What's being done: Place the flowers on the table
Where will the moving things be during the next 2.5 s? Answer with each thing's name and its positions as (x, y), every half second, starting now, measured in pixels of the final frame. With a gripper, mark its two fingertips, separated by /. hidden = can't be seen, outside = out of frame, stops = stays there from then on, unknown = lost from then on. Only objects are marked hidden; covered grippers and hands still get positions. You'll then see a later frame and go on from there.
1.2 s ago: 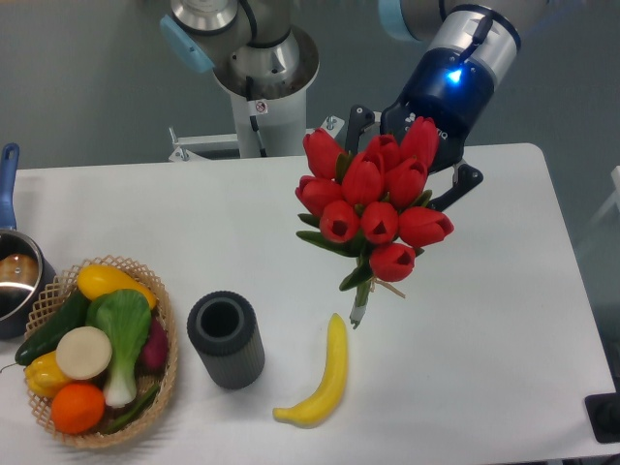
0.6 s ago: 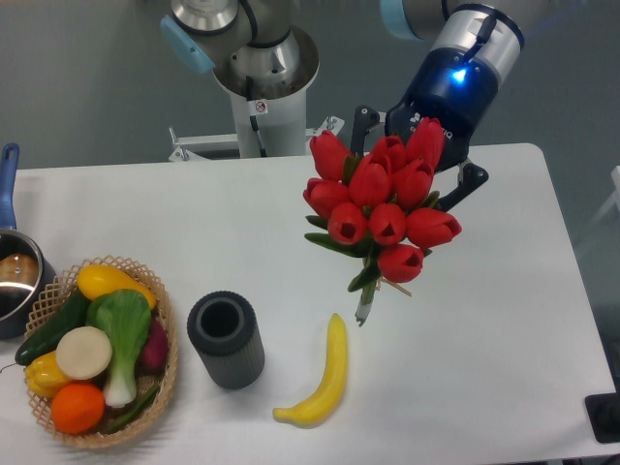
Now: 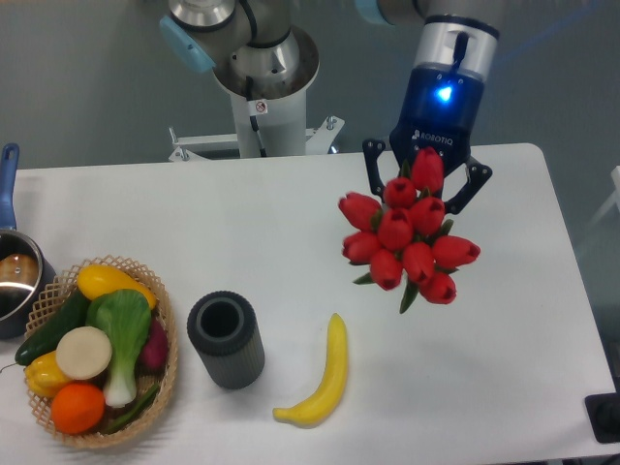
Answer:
red tulip bouquet: (410, 232) (432, 235) (430, 253) (427, 269) (422, 282) (417, 294)
gripper: (420, 244)/(386, 235) (451, 230)/(419, 229) (441, 240)/(414, 240) (440, 252)/(415, 251) (435, 267)/(411, 266) (462, 270)/(414, 268)

